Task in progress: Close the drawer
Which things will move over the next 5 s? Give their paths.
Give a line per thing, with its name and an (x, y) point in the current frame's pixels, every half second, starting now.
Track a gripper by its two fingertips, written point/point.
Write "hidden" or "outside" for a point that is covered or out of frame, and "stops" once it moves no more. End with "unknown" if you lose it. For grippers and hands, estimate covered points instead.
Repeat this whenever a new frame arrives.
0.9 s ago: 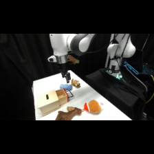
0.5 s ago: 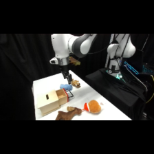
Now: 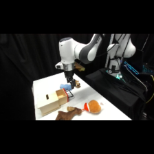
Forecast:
wooden drawer with red front: (62, 97) (62, 97) (62, 97) (62, 97) (62, 97) (61, 97) (59, 98) (55, 99) (53, 100) stops
gripper: (68, 82)/(73, 88) (69, 85)/(72, 91) (69, 89)/(73, 95) (69, 92)/(73, 98) (69, 94)/(73, 101) (68, 96)/(71, 103) (65, 96)/(68, 103) (62, 97)/(65, 104) (59, 97)/(62, 104) (58, 96)/(61, 104) (57, 92)/(60, 99)

